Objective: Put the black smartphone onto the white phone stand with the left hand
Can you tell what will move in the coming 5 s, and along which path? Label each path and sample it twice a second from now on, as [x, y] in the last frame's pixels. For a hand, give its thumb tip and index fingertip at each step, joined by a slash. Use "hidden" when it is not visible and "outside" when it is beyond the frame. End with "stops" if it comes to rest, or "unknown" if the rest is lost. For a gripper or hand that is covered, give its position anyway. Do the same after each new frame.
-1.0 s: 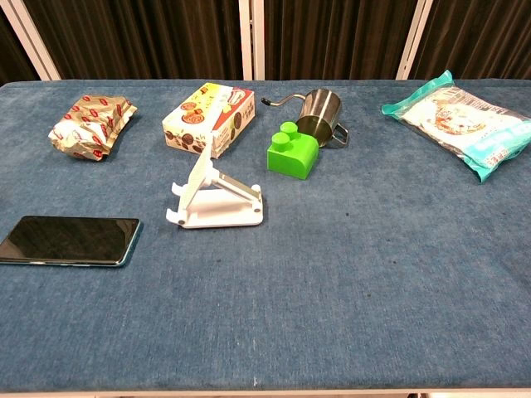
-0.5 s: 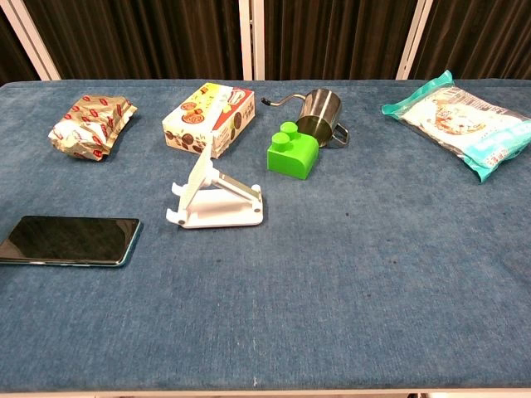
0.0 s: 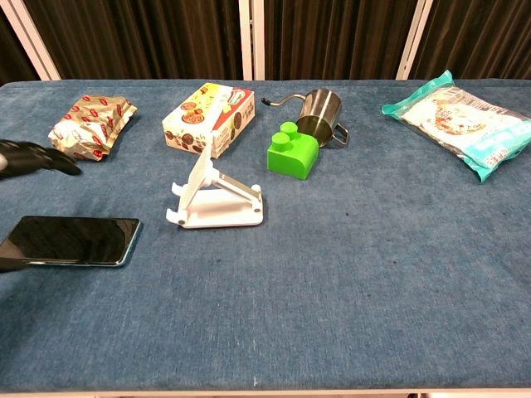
black smartphone: [70, 240] [70, 240] [70, 240] [73, 230] [85, 229] [76, 191] [135, 137] [173, 129] [191, 134] [202, 145] [203, 155]
left robot hand: [27, 265]/[80, 172] [64, 272]/[107, 199] [83, 271]/[116, 213] [88, 258]/[120, 207] [102, 256]/[131, 206] [95, 213]/[118, 164] [146, 142]/[164, 99] [185, 128]/[193, 88] [203, 134]/[208, 92] [214, 147]/[220, 103] [217, 161]/[223, 117]

